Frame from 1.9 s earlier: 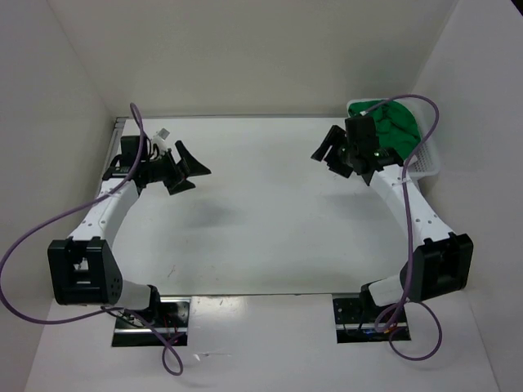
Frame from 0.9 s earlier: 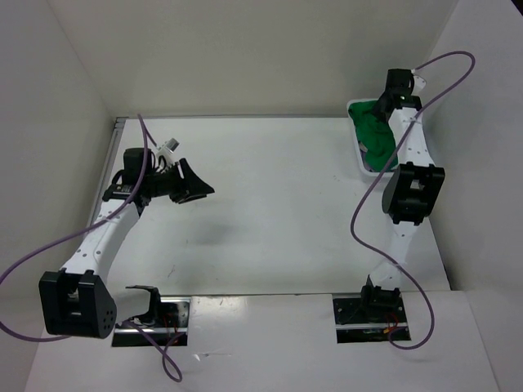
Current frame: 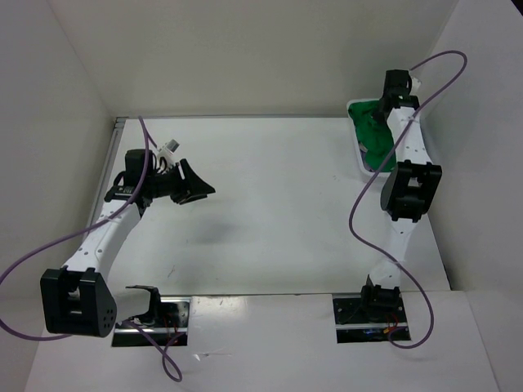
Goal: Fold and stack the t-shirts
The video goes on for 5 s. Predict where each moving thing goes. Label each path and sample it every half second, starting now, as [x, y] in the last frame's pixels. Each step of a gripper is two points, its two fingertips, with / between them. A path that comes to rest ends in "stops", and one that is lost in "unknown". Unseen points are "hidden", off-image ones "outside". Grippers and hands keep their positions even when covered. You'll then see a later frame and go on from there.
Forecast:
green t-shirt: [387, 132] [387, 116] [319, 104] [286, 208] [293, 213] [294, 213] [294, 212] [292, 212] [291, 210] [258, 164] [280, 134]
robot's left gripper: [208, 194]/[215, 190] [207, 185]/[215, 180] [190, 172]/[198, 162] [193, 177]/[203, 169] [222, 233]/[235, 231] [224, 245]/[235, 239] [225, 219]/[225, 219] [223, 201]/[223, 201] [223, 197]/[223, 197] [172, 106]/[172, 106] [87, 47]/[87, 47]
robot's right gripper: [380, 121]/[380, 121] [373, 59]/[373, 59] outside [345, 148]/[345, 148] [356, 158]/[361, 164] [311, 211]/[312, 211] [310, 225]/[321, 233] [338, 197]/[349, 207] [333, 198]/[333, 198] [347, 93]/[347, 93] [387, 39]/[387, 39]

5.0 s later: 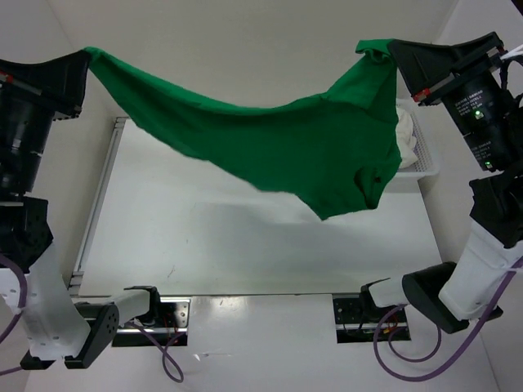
green t-shirt: [280, 133] [249, 173] [249, 169] [243, 160] [242, 159] [242, 159] [242, 159] [246, 157] [260, 146] [259, 128] [241, 102]
robot's left gripper: [87, 47]/[87, 47] [166, 109]/[166, 109] [166, 111]/[173, 105] [152, 177]/[156, 173] [152, 202]/[155, 193] [153, 192]/[154, 191] [151, 190]/[151, 190] [154, 189]/[154, 189] [131, 112]/[131, 112] [102, 77]/[102, 77] [138, 108]/[138, 108]
robot's right gripper: [387, 39]/[387, 39] [316, 53]/[316, 53] [296, 97]/[299, 99] [309, 142]/[309, 142] [311, 204]/[316, 206] [309, 212]/[318, 219] [299, 215]/[308, 222] [298, 212]/[298, 212] [345, 90]/[345, 90] [385, 34]/[385, 34] [309, 75]/[309, 75]

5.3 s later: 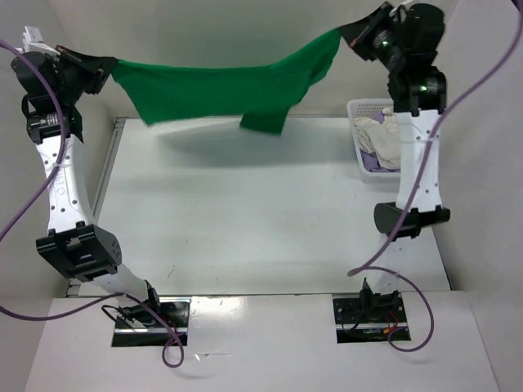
green t-shirt: [231, 88] [240, 126] [247, 172] [246, 178] [244, 174] [241, 169] [241, 168] [241, 168] [241, 168] [246, 173] [252, 178]
robot's left gripper: [114, 59]/[114, 59] [147, 148]/[147, 148] [155, 203]/[155, 203] [158, 212]/[158, 212] [154, 201]/[154, 201] [155, 200]/[156, 198] [145, 192]/[149, 184] [157, 218]/[160, 213] [158, 217]/[158, 217] [155, 217]/[155, 217] [143, 225]/[152, 210]
robot's right gripper: [338, 29]/[338, 29] [324, 147]/[324, 147] [327, 216]/[327, 216] [324, 213]/[324, 213] [318, 167]/[318, 167] [312, 154]/[312, 154] [314, 152]/[318, 154] [322, 192]/[329, 196] [325, 196]/[328, 198] [332, 203]/[332, 203] [336, 210]/[343, 216]

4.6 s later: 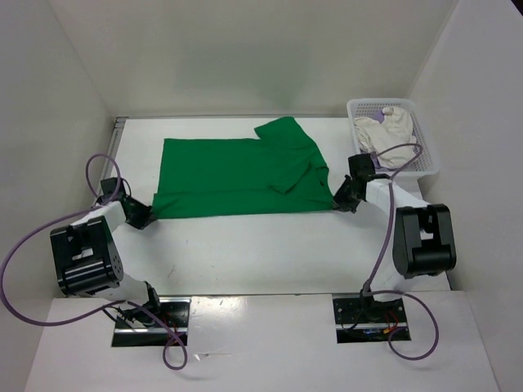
green t-shirt: [248, 174] [253, 180] [253, 180] [253, 180] [253, 180] [253, 180] [253, 180] [252, 181] [249, 194] [248, 202] [248, 202]
robot's left gripper: [155, 218]/[155, 218] [143, 226]/[152, 209] [194, 193]/[194, 193] [202, 204]/[202, 204] [201, 204]/[201, 204] [197, 203]/[197, 203] [204, 200]/[204, 200] [217, 208]/[217, 208] [209, 237]/[209, 237] [178, 172]/[178, 172] [156, 171]/[161, 165]
robot's right gripper: [334, 208]/[334, 208] [336, 209]/[344, 216] [295, 207]/[298, 209] [287, 201]/[292, 204] [286, 193]/[286, 193] [270, 164]/[278, 168] [278, 204]/[278, 204] [263, 213]/[263, 213] [264, 231]/[264, 231] [262, 198]/[262, 198] [272, 184]/[272, 184]

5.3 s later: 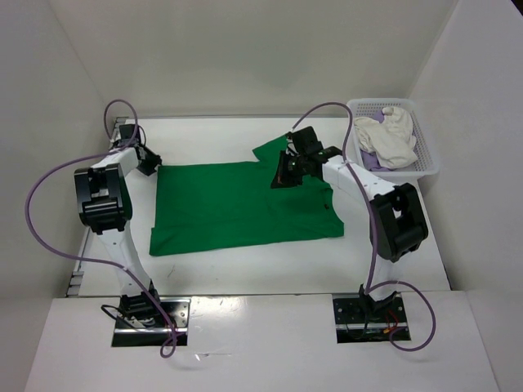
green t-shirt: [248, 202] [248, 202] [248, 202] [248, 202] [248, 202] [248, 202] [248, 202] [249, 207] [248, 217] stops
robot's left gripper: [155, 170]/[160, 165] [159, 168]/[159, 167] [159, 165]/[159, 165] [161, 162]/[161, 162] [163, 162]/[163, 162] [166, 163]/[166, 163] [155, 164]/[155, 164] [153, 183]/[153, 183] [148, 203]/[148, 203] [144, 206]/[146, 203] [154, 205]/[159, 200]
robot's right gripper: [272, 186]/[272, 186] [267, 181]/[268, 181] [280, 137]/[285, 139] [287, 133]/[297, 135] [284, 136]/[291, 138] [286, 135]/[286, 135] [297, 137]/[297, 137] [316, 163]/[316, 163] [327, 197]/[327, 197] [329, 204]/[329, 204] [286, 192]/[290, 193]

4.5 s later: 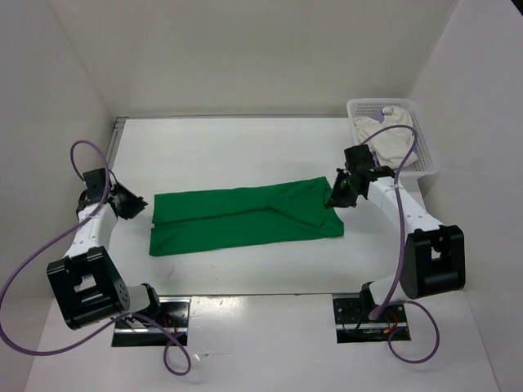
robot's left gripper: [144, 206]/[146, 203] [154, 205]/[159, 200] [157, 201]/[162, 196] [157, 201]/[162, 196] [159, 200]/[163, 195] [165, 187]/[169, 183] [183, 201]/[187, 196] [167, 205]/[170, 199] [168, 207]/[172, 201] [166, 201]/[170, 196] [192, 186]/[193, 185]
robot's right gripper: [329, 204]/[329, 204] [286, 192]/[290, 193] [277, 197]/[283, 197] [281, 204]/[282, 204] [282, 230]/[283, 230] [275, 223]/[275, 223] [303, 241]/[303, 241] [309, 211]/[309, 211] [314, 199]/[314, 199] [319, 197]/[319, 197] [294, 188]/[294, 188]

